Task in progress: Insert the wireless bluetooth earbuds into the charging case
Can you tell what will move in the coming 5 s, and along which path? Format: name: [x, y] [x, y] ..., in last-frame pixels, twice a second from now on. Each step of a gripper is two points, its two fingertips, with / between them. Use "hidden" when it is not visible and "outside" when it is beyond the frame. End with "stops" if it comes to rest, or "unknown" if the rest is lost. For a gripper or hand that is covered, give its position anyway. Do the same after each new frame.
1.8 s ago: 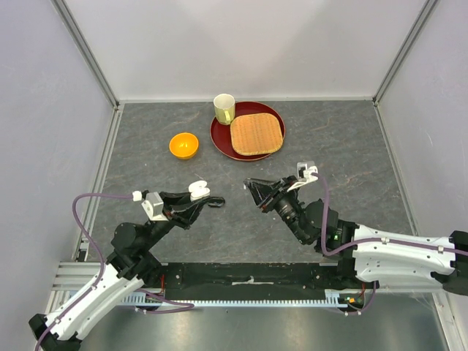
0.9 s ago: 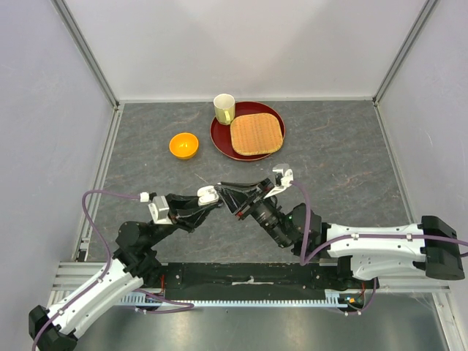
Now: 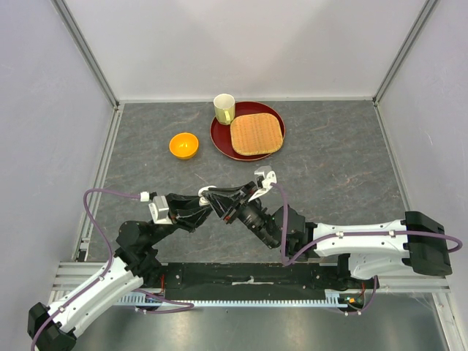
robot's right gripper: [204, 191]/[207, 189] [203, 192]/[206, 190] [203, 194]/[206, 192] [203, 194]/[206, 192] [203, 195]/[206, 193] [201, 197]/[207, 194] [200, 198]/[209, 193] [202, 195]/[212, 189] [219, 185]/[237, 176] [225, 187]/[249, 179] [230, 176]/[252, 167]

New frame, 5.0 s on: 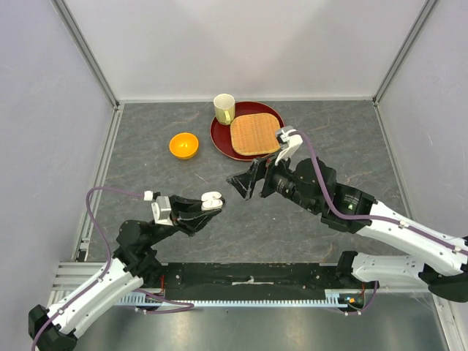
white charging case: [211, 201] [219, 207] [221, 208] [221, 208] [221, 207] [219, 188] [227, 192] [234, 203] [247, 204] [249, 210] [249, 214]
white earbud: [208, 204] [215, 209] [217, 210] [217, 210] hidden hidden hidden hidden hidden hidden hidden
robot's left gripper: [218, 202]/[221, 208] [227, 210]/[228, 216] [228, 210]/[229, 216] [228, 210]/[229, 216] [227, 205]/[229, 210] [224, 189]/[227, 192] [230, 196]/[233, 196] [237, 208]/[240, 207] [249, 207]/[253, 206] [251, 216]/[255, 214] [250, 217]/[254, 216]
robot's right gripper: [229, 177]/[250, 168] [222, 187]/[245, 179] [219, 191]/[241, 183] [219, 191]/[241, 184] [221, 193]/[242, 185] [253, 182]/[276, 183] [263, 176]/[285, 181] [262, 181]/[284, 185] [264, 182]/[286, 187] stops

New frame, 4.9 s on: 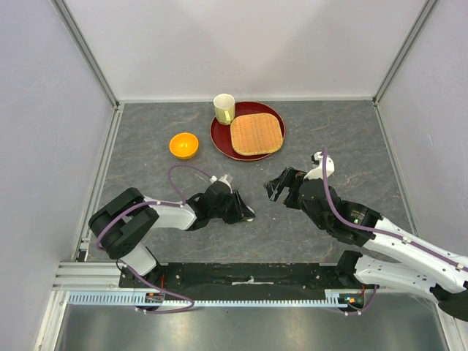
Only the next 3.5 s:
robot's left gripper: [250, 217]/[254, 215] [250, 219]/[256, 217] [244, 220]/[251, 218] [239, 219]/[249, 218] [233, 214]/[243, 213] [204, 188]/[223, 190] [166, 178]/[185, 174] [166, 179]/[185, 175]
robot's right gripper: [267, 183]/[289, 188] [269, 185]/[291, 190] [268, 186]/[290, 191] [266, 187]/[289, 192] [266, 188]/[289, 192] [271, 182]/[295, 185] [305, 172]/[327, 181] [326, 174]/[350, 183]

